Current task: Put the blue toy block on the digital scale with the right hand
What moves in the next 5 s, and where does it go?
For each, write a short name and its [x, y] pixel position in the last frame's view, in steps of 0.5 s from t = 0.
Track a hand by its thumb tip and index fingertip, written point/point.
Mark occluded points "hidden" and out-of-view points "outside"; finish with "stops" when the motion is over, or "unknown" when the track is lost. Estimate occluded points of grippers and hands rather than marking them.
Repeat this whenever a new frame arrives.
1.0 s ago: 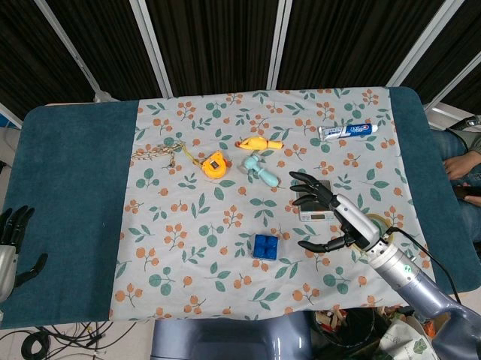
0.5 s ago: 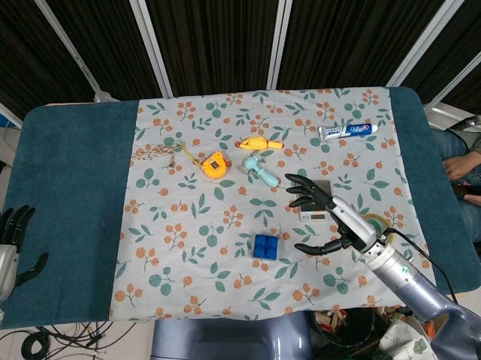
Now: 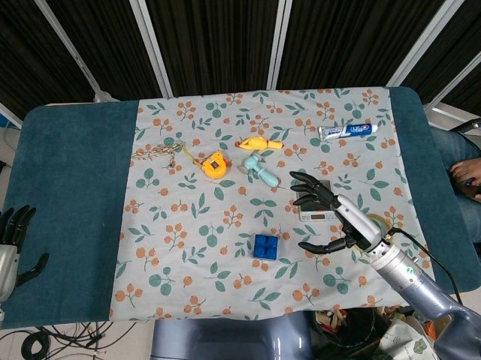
right robot hand: [299, 245]/[291, 173] [314, 224]/[303, 176] [333, 226]/[321, 195] [326, 235]/[313, 210] [320, 238]/[307, 215] [319, 239]/[307, 216] [318, 239]/[304, 217] [317, 239]/[304, 218] [315, 238]/[303, 217] [310, 244]/[298, 218] [301, 264]/[286, 221]

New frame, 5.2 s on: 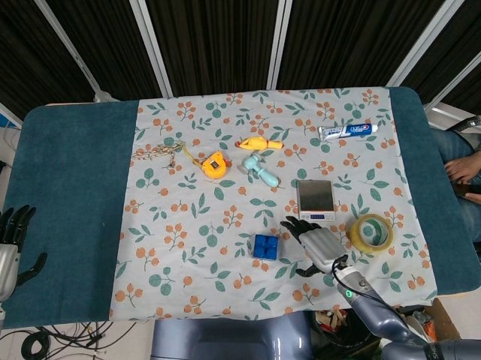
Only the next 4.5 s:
blue toy block: [265, 247] [265, 247] [269, 240] [288, 215] [312, 194] [320, 192] stops
right robot hand: [297, 272]/[282, 223] [271, 275]/[256, 229] [266, 255]/[257, 218] [283, 229]/[280, 199] [306, 207]/[307, 178] [316, 204]/[316, 175] [315, 205]/[313, 177] [319, 206]/[313, 165] [329, 211]/[328, 164] [350, 226]/[352, 175]

